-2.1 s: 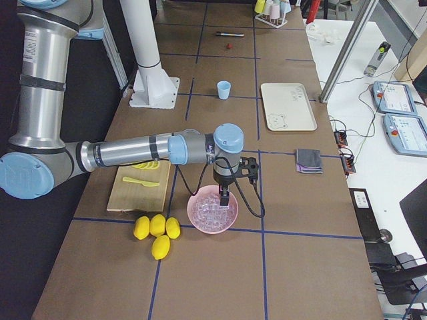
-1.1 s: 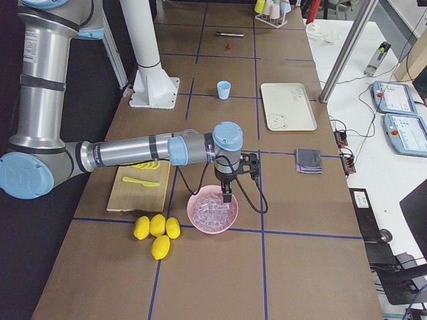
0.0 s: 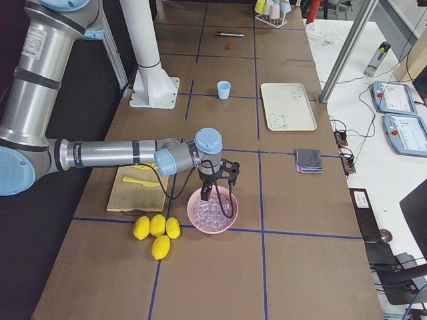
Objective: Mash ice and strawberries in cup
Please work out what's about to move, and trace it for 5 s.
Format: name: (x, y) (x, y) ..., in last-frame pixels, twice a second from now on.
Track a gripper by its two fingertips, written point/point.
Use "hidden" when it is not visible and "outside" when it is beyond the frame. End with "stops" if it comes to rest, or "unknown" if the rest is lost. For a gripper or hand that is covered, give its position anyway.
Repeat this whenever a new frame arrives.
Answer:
clear ice cube: (199, 212) (199, 212) (199, 212) (199, 212) (199, 212) (199, 212) (199, 212) (199, 212) (200, 202) (205, 185) (219, 157)
robot's right gripper: (212, 179)/(207, 198) (209, 192)/(203, 210) (206, 195)/(200, 212) (204, 197)/(199, 213) (204, 199)/(200, 214) (205, 201)/(201, 214) (203, 206)/(202, 210) (203, 205)/(202, 210) (203, 199)/(202, 203) (210, 182)/(209, 186) (226, 152)/(225, 156)

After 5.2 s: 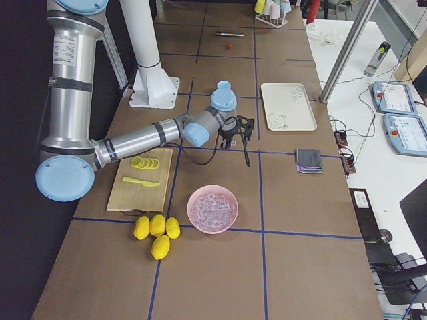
clear ice cube: (225, 145) (224, 113) (222, 89) (221, 85) (220, 80) hidden hidden hidden hidden hidden hidden
robot's right gripper: (231, 136)/(230, 140) (227, 100)/(225, 103) (218, 82)/(216, 85) (217, 78)/(215, 81) (219, 78)/(217, 81) (221, 76)/(217, 84) (232, 85)/(226, 95) (232, 114)/(228, 126) (227, 142)/(226, 156) (219, 169)/(223, 183) (209, 187)/(219, 201)

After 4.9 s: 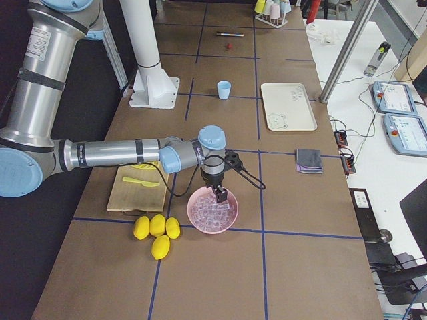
clear ice cube: (218, 219) (218, 219) (218, 219) (218, 219) (218, 219) (218, 219) (218, 218) (218, 215) (218, 208) (221, 188) (224, 155)
robot's right gripper: (210, 185)/(219, 198) (208, 201)/(220, 213) (208, 205)/(222, 218) (209, 209)/(222, 222) (208, 211)/(221, 223) (207, 211)/(219, 223) (210, 216)/(215, 220) (212, 211)/(216, 215) (214, 206)/(218, 210) (216, 181)/(220, 186) (223, 142)/(225, 147)

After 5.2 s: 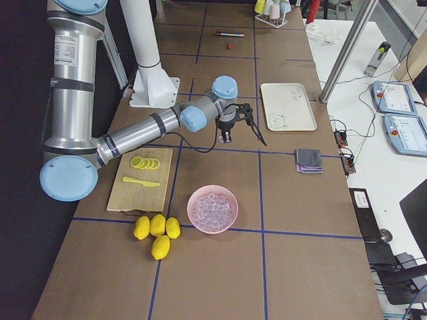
clear ice cube: (225, 141) (225, 108) (224, 86) hidden hidden hidden hidden hidden hidden hidden hidden
robot's right gripper: (226, 127)/(227, 132) (225, 94)/(224, 98) (226, 81)/(225, 84) (227, 78)/(226, 81) (226, 82)/(225, 85) (225, 81)/(223, 87) (223, 85)/(222, 94) (226, 113)/(226, 124) (221, 150)/(223, 163) (215, 176)/(215, 194) (213, 189)/(211, 207)

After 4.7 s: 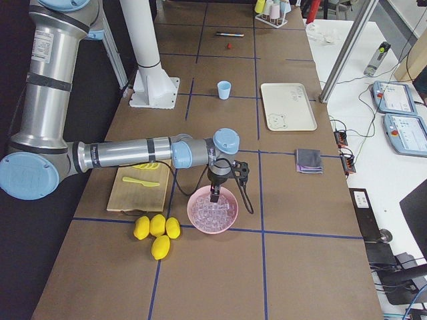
clear ice cube: (217, 215) (217, 215) (217, 215) (217, 215) (217, 214) (216, 213) (216, 211) (216, 196) (217, 170) (219, 127) (222, 84)
robot's right gripper: (215, 181)/(213, 198) (213, 192)/(210, 210) (217, 199)/(215, 216) (219, 200)/(216, 217) (218, 199)/(215, 216) (216, 200)/(214, 214) (216, 204)/(215, 209) (219, 191)/(218, 196) (228, 146)/(226, 151) (227, 102)/(225, 106) (222, 78)/(220, 81)

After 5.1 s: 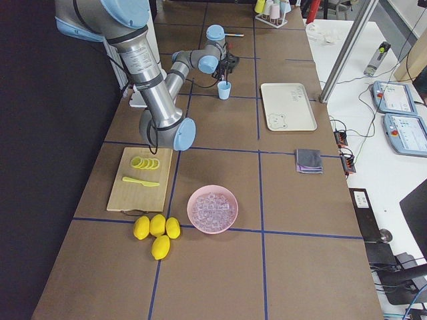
robot's left gripper: outside/(234, 3) (236, 6)/(234, 10) (235, 11)/(234, 15) (233, 24)/(233, 30) (231, 35)/(232, 41) (231, 40)/(231, 47) (230, 43)/(230, 48) (230, 45)/(230, 47) (232, 46)/(232, 47) (239, 52)/(240, 53) (236, 72)/(237, 73)
robot's right gripper: (222, 77)/(220, 80) (224, 79)/(222, 82) (224, 79)/(220, 85) (231, 72)/(223, 84) (232, 79)/(225, 92) (233, 81)/(226, 95) (234, 81)/(227, 95) (235, 80)/(228, 93) (238, 80)/(231, 93) (241, 83)/(234, 97) (240, 86)/(234, 100)

